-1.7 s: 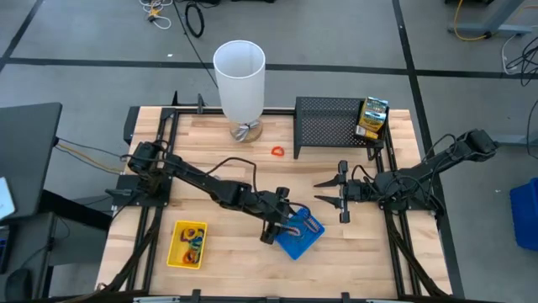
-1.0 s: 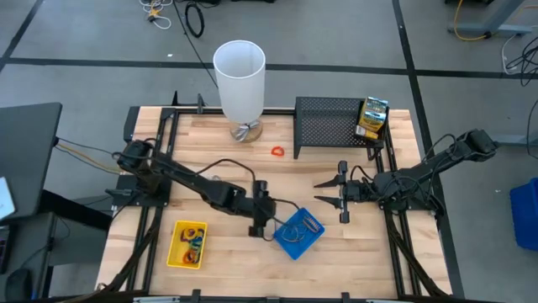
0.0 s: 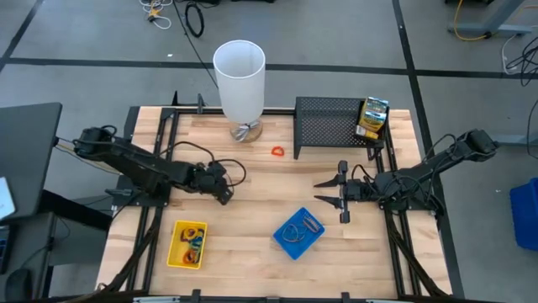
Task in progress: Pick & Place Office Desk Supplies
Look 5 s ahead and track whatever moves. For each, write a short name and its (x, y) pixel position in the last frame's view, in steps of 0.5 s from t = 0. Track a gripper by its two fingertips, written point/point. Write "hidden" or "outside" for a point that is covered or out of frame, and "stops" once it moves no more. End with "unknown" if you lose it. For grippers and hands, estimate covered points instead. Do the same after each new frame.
teal rubber band: hidden hidden hidden hidden (265, 199) (281, 216) (292, 230) stops
robot's left gripper: (221, 179)/(228, 186) (215, 183)/(222, 190) (219, 186)/(222, 189) (234, 189)/(234, 189) (263, 204)/(263, 205) (278, 223)/(278, 223) (289, 235)/(289, 235) (292, 229)/(290, 236) (292, 231)/(287, 244) (292, 225)/(288, 238) (281, 188)/(279, 199)

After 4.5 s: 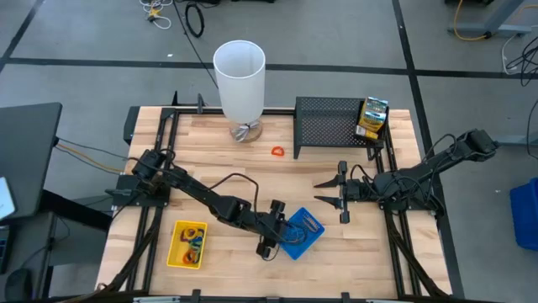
robot's left gripper: (292, 225)/(288, 238) (281, 188)/(279, 199) (278, 160)/(276, 170) (278, 150)/(276, 159) (277, 154)/(275, 162) (275, 156)/(273, 164) (280, 154)/(278, 161) (278, 149)/(277, 157) (276, 154)/(276, 155) (277, 164)/(277, 165) (289, 197)/(289, 198)

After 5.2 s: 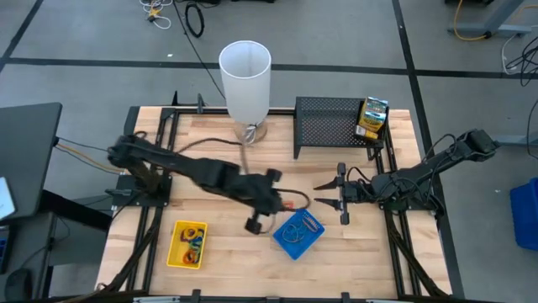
blue plastic bin: (298, 233) (298, 233) (298, 233) (298, 233) (298, 233) (298, 233) (299, 233) (299, 231) (297, 224) (295, 223) (293, 221)
orange hair tie: (288, 205) (243, 209) (206, 234) (188, 250) (188, 252) (186, 251) (184, 252) hidden (184, 252) stops
robot's left gripper: (286, 207)/(286, 208) (241, 209)/(240, 209) (205, 238)/(204, 239) (187, 254)/(187, 255) (189, 250)/(188, 257) (202, 245)/(200, 260) (230, 234)/(230, 248) (250, 233)/(248, 247) (254, 232)/(252, 246) stops
robot's right gripper: (314, 199)/(314, 189) (314, 201)/(313, 191) (315, 204)/(314, 194) (304, 220)/(303, 210) (298, 231)/(296, 221) (306, 220)/(306, 206) (311, 248)/(308, 237) (318, 230)/(317, 219) (316, 209)/(315, 200) (313, 205)/(314, 194) (301, 249)/(300, 236)

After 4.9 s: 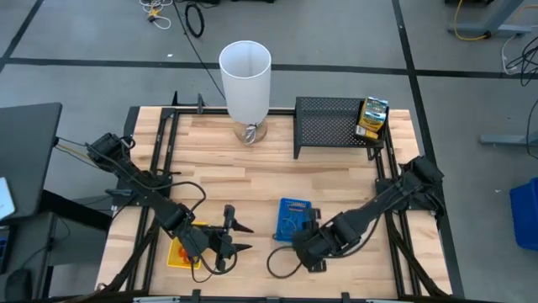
blue plastic bin: (293, 221) (293, 221) (294, 220) (298, 215) (307, 190) (320, 147) (328, 134) (336, 122) (342, 112) (341, 115) (340, 117)
teal rubber band: (288, 225) (288, 225) (288, 224) (292, 219) (300, 194) (312, 153) hidden hidden hidden hidden hidden
pale rubber band: (288, 226) (288, 226) (289, 225) (293, 220) (301, 196) (313, 155) hidden hidden hidden hidden hidden
robot's left gripper: (254, 232)/(252, 246) (254, 232)/(252, 246) (254, 232)/(252, 246) (254, 232)/(252, 246) (254, 232)/(252, 246) (254, 232)/(252, 246) (257, 226)/(255, 240) (259, 222)/(258, 236) stops
robot's right gripper: (302, 246)/(301, 233) (298, 251)/(297, 239) (295, 242)/(294, 234) (301, 235)/(301, 235) (309, 211)/(309, 211) (322, 166)/(322, 166) (331, 147)/(331, 147) (338, 134)/(338, 134) (342, 131)/(342, 131) (340, 134)/(340, 134) (344, 137)/(344, 137)

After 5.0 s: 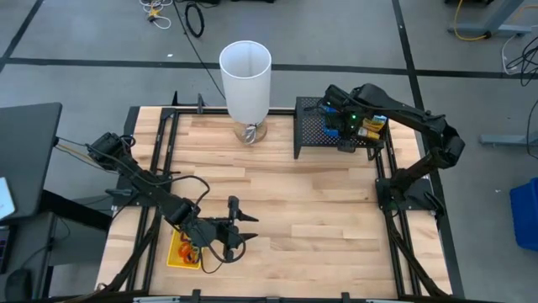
yellow plastic bin: (187, 244) (187, 244) (187, 244) (187, 244) (187, 244) (187, 244) (187, 244) (196, 244) (226, 239) (252, 240) (256, 241)
orange hair tie: (184, 252) (184, 252) (184, 252) (184, 252) hidden (184, 252) (184, 252) (193, 249) (222, 244) (246, 243) (250, 242)
robot's left gripper: (259, 221)/(257, 234) (259, 221)/(257, 234) (259, 221)/(257, 234) (260, 221)/(258, 235) (222, 223)/(219, 237) (180, 241)/(180, 248) (164, 243)/(164, 243) (178, 242)/(178, 242) (212, 235)/(212, 235) (246, 228)/(246, 228) (222, 240)/(222, 240)
robot's right gripper: (344, 137)/(344, 137) (343, 139)/(343, 136) (339, 135)/(341, 126) (326, 141)/(327, 131) (301, 188)/(299, 177) (299, 211)/(296, 200) (298, 212)/(296, 201) (300, 207)/(298, 196) (301, 212)/(299, 200) (294, 239)/(291, 227) (296, 241)/(293, 230)

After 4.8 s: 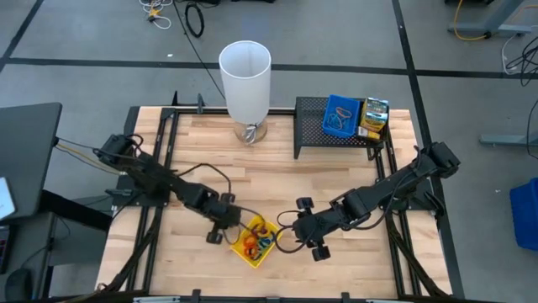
yellow plastic bin: (256, 241) (256, 241) (266, 246) (274, 242) (277, 241) (277, 241) (284, 230) (290, 207) (292, 195) stops
orange hair tie: (250, 242) (250, 242) (261, 250) (268, 246) (270, 245) (270, 245) (278, 235) (284, 213) (285, 202) hidden (284, 200)
robot's left gripper: (232, 226)/(232, 226) (233, 243)/(233, 243) (248, 257)/(248, 257) (261, 237)/(261, 237) (262, 228)/(262, 228) (269, 217)/(268, 219) (270, 213)/(270, 214) (269, 211)/(269, 212) (269, 210)/(269, 211) (262, 211)/(262, 212) (241, 204)/(241, 204)
robot's right gripper: (296, 241)/(293, 230) (296, 241)/(293, 230) (296, 241)/(293, 230) (290, 238)/(288, 226) (287, 223)/(287, 212) (286, 227)/(286, 217) (288, 213)/(288, 209) (292, 189)/(292, 185) (292, 177)/(292, 173) (292, 203)/(292, 195) (292, 221)/(291, 210)

